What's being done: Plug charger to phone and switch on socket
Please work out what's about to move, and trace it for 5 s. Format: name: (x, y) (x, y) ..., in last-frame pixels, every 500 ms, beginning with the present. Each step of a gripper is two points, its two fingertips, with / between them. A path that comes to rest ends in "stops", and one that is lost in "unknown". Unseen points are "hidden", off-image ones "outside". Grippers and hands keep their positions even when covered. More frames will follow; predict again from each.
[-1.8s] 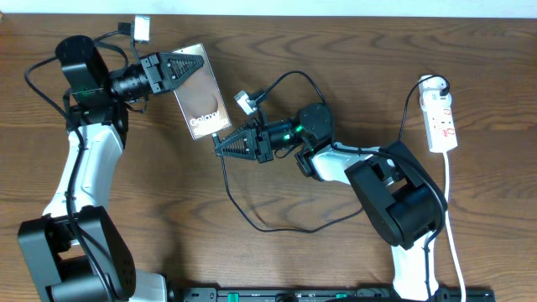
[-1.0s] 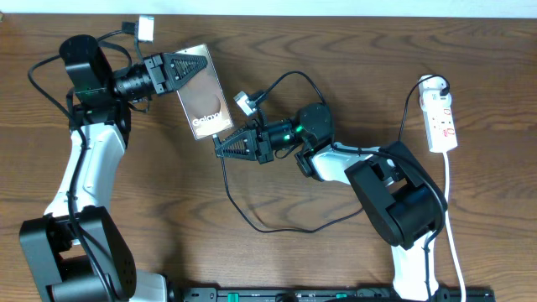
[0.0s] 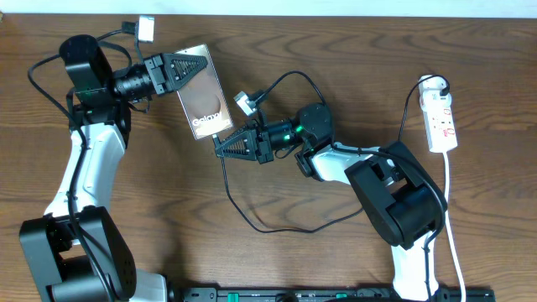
Galaxy phone: (203, 92) (203, 92) (203, 92) (203, 92) (203, 93) (205, 93) (205, 97) (196, 97) (189, 97) (182, 97) (175, 96)
robot's left gripper: (206, 61)/(206, 62) (206, 62)/(206, 62) (205, 62)/(206, 62) (205, 62)/(206, 62) (206, 63)/(206, 64) (210, 64)/(210, 65) (214, 70)/(215, 71) (206, 70)/(206, 70) (181, 67)/(181, 67) (173, 67)/(174, 67) (173, 67)/(173, 67)
robot's right gripper: (218, 151)/(218, 151) (218, 151)/(218, 151) (219, 150)/(219, 150) (219, 149)/(219, 149) (219, 149)/(219, 149) (219, 149)/(219, 149) (218, 144)/(217, 139) (219, 146)/(216, 133) (231, 134)/(229, 123) (246, 117)/(254, 118) (271, 101)/(284, 108)

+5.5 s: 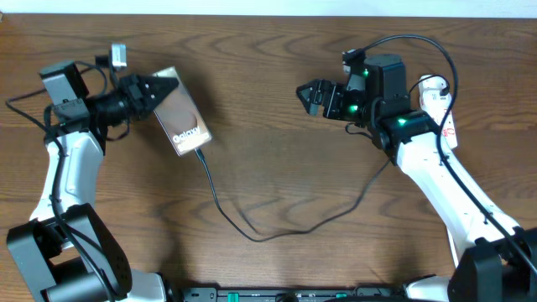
Galaxy phone: (178, 112) (175, 133) (180, 142) (185, 151) (185, 155) (186, 159) (188, 163) (187, 168) (188, 171) stops
black charger cable: (336, 216) (337, 224) (339, 228) (341, 232) (341, 233) (342, 235) (343, 237) (345, 240) (347, 243) stops
robot's left gripper: (176, 83)/(176, 83) (171, 107)/(172, 106) (178, 122)/(179, 122) (181, 131)/(182, 130) (181, 136)/(182, 135) (183, 141)/(183, 140) (183, 144)/(186, 139) (181, 151)/(188, 140) (177, 158)/(188, 142) (173, 166)/(185, 150) (170, 169)/(184, 153)
robot's right gripper: (299, 91)/(330, 97) (306, 95)/(340, 101) stops

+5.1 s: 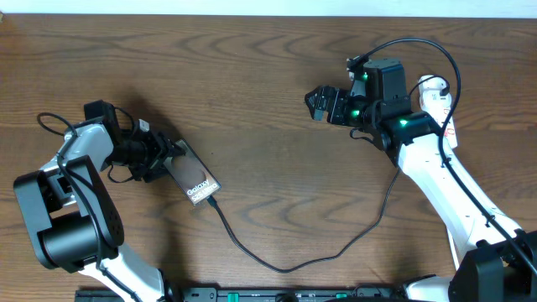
robot's left gripper: (170, 170)/(184, 153) (167, 175)/(182, 158) (166, 178)/(175, 168) (139, 156)/(168, 136) (141, 152)/(169, 132) (141, 151)/(169, 131) (141, 151)/(169, 131) (141, 152)/(170, 132) (142, 153)/(170, 133) stops
robot's right gripper: (307, 97)/(341, 104) (307, 98)/(341, 104) (309, 101)/(343, 108) (316, 107)/(352, 114) (457, 62)/(497, 83) (449, 89)/(474, 107) (442, 96)/(467, 108) (430, 96)/(455, 106) (423, 99)/(448, 110) (421, 95)/(446, 109) (420, 97)/(445, 114)

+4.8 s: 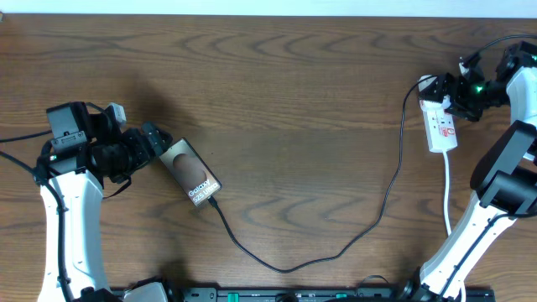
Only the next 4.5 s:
robot's left gripper: (143, 156)/(171, 137) (143, 157)/(171, 137) (143, 157)/(171, 137) (143, 157)/(171, 137) (142, 158)/(170, 138) (118, 166)/(152, 145) (117, 116)/(160, 109) (134, 159)/(175, 156) (137, 174)/(177, 170) (137, 174)/(177, 170)
robot's right gripper: (420, 96)/(444, 110) (426, 112)/(455, 132) (488, 84)/(529, 114) (520, 89)/outside (524, 95)/outside stops

